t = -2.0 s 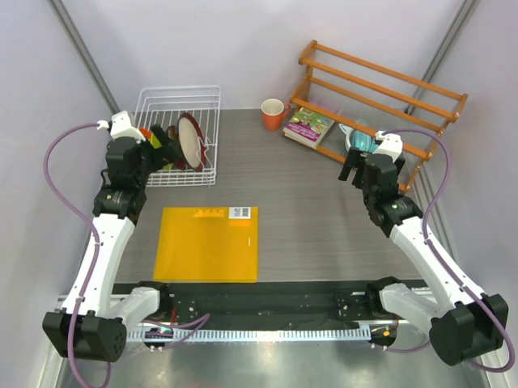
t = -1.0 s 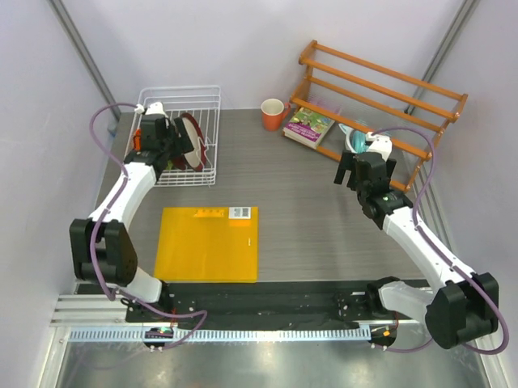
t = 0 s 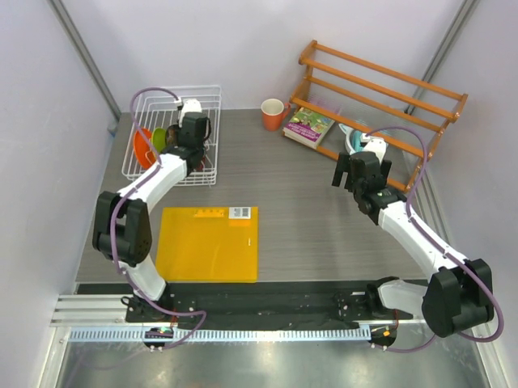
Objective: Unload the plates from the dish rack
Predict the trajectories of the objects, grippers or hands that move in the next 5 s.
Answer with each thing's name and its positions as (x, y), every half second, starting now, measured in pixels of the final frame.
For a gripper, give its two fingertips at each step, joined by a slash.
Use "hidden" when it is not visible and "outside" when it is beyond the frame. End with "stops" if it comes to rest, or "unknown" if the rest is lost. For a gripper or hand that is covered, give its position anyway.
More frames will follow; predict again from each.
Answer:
large cream plate with dark red rim: (194, 142) (197, 138) (207, 135) (234, 143) (266, 157) (269, 162) (277, 165) (303, 179) (303, 194) (303, 200) (303, 200)
robot's left gripper: (185, 141)/(187, 140) (185, 138)/(188, 138) (178, 125)/(181, 125) (220, 151)/(222, 151) (244, 158)/(246, 158) (247, 161)/(249, 160) (245, 162)/(257, 158) (228, 157)/(252, 153) (190, 154)/(218, 148) (183, 152)/(212, 145) (170, 152)/(198, 145)
robot's right gripper: (341, 175)/(370, 180) (342, 175)/(371, 180) (337, 175)/(366, 180) (308, 172)/(332, 174) (291, 175)/(310, 177) (293, 174)/(295, 174) (299, 176)/(299, 176) (331, 188)/(331, 188) (331, 202)/(331, 202) (328, 207)/(329, 207) (332, 192)/(345, 199)

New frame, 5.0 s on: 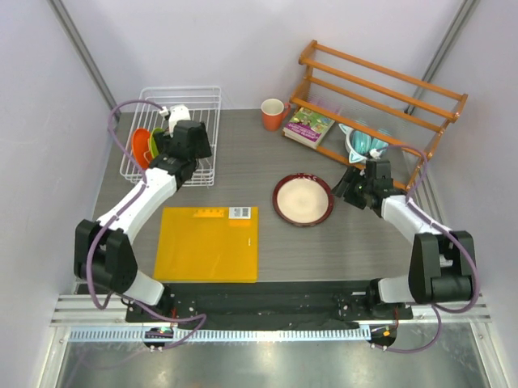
red floral plate: hidden (175, 147) (175, 147) (175, 149) (172, 141) (202, 140) (251, 162) (275, 167) (278, 174) (304, 181) (308, 196)
robot's left gripper: (170, 152)/(198, 145) (156, 150)/(182, 141) (169, 147)/(172, 146) (168, 147)/(169, 146) (160, 141)/(161, 141) (197, 137)/(198, 137) (245, 167)/(245, 166) (267, 170)/(268, 169) (264, 174)/(277, 168) (210, 159)/(237, 154) (177, 156)/(206, 149)
robot's right gripper: (332, 192)/(345, 199) (337, 187)/(353, 194) (337, 190)/(353, 197) (336, 192)/(352, 199) (337, 191)/(354, 198) (327, 175)/(342, 181) (302, 168)/(313, 174) (294, 171)/(296, 172) (294, 176)/(295, 177) (327, 185)/(328, 186) (324, 198)/(325, 199)

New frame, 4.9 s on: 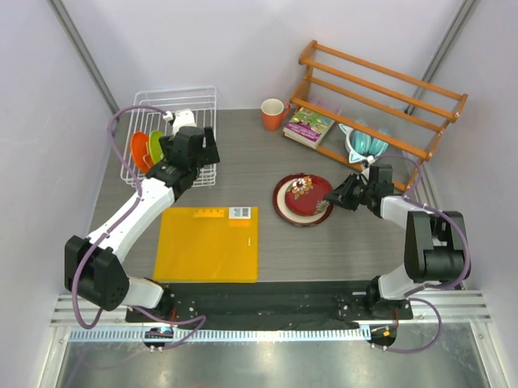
lime green plate: (160, 150) (160, 150) (160, 150) (160, 150) (160, 150) (160, 150) (161, 150) (162, 150) hidden (240, 153) (259, 165)
robot's left gripper: (181, 156)/(210, 149) (176, 156)/(205, 149) (176, 158)/(204, 152) (161, 162)/(188, 153) (148, 157)/(174, 147) (142, 151)/(165, 142) (151, 150)/(160, 147) (151, 151)/(151, 151) (144, 140)/(144, 140) (190, 137)/(190, 137) (247, 173)/(247, 173)
robot's right gripper: (325, 197)/(326, 198) (322, 199)/(323, 201) (318, 197)/(328, 205) (329, 192)/(346, 201) (334, 186)/(352, 195) (332, 191)/(350, 200) (333, 195)/(346, 201) (331, 197)/(344, 203) (332, 195)/(346, 202) (322, 181)/(337, 187) (296, 177)/(308, 182)

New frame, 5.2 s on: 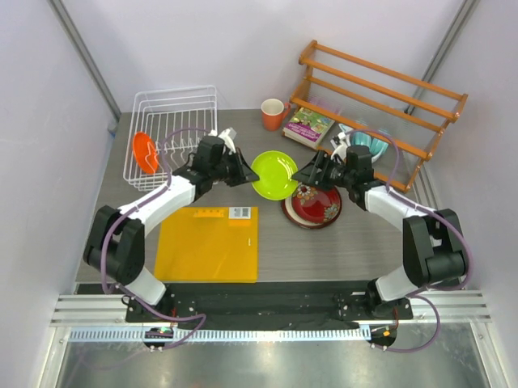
lime green plate: (274, 175) (285, 175) (309, 174) (320, 199) stops
robot's left gripper: (258, 178)/(258, 178) (261, 178)/(264, 177) (230, 172)/(255, 169) (181, 159)/(210, 154) (173, 160)/(202, 154) (152, 155)/(179, 145) (131, 160)/(155, 148) (132, 156)/(146, 149) (135, 150)/(135, 150) (133, 147)/(133, 147) (133, 139)/(133, 139)
robot's right gripper: (292, 177)/(302, 182) (294, 177)/(294, 178) (338, 177)/(338, 177) (336, 204)/(336, 204) (326, 200)/(336, 208) (337, 188)/(353, 196) (338, 191)/(353, 199) (335, 196)/(349, 203) stops

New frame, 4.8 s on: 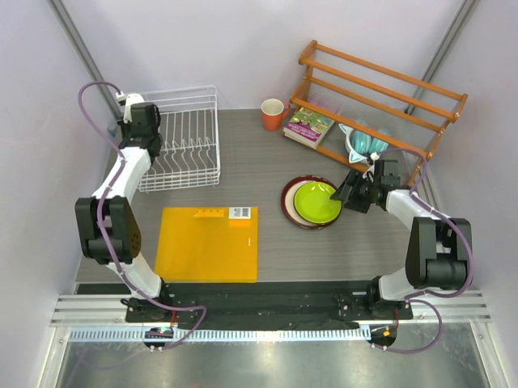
orange plate: hidden (189, 124) (259, 170) (272, 175) (302, 176) (322, 191) (318, 198) stops
robot's left gripper: (126, 141)/(126, 141) (174, 132)/(174, 132) (242, 174)/(242, 174) (259, 178)/(259, 178) (251, 183)/(269, 177) (209, 168)/(236, 164) (197, 173)/(225, 169) (198, 174)/(226, 171) (196, 175)/(224, 171) (193, 167)/(222, 162) (189, 172)/(217, 170)
robot's right gripper: (332, 197)/(345, 205) (323, 186)/(338, 192) (294, 179)/(307, 182) (289, 179)/(297, 181) (302, 181)/(303, 182) (335, 199)/(336, 200) (325, 201)/(332, 207) (325, 194)/(342, 205) (335, 190)/(356, 201) (345, 180)/(369, 191) (351, 189)/(378, 196)

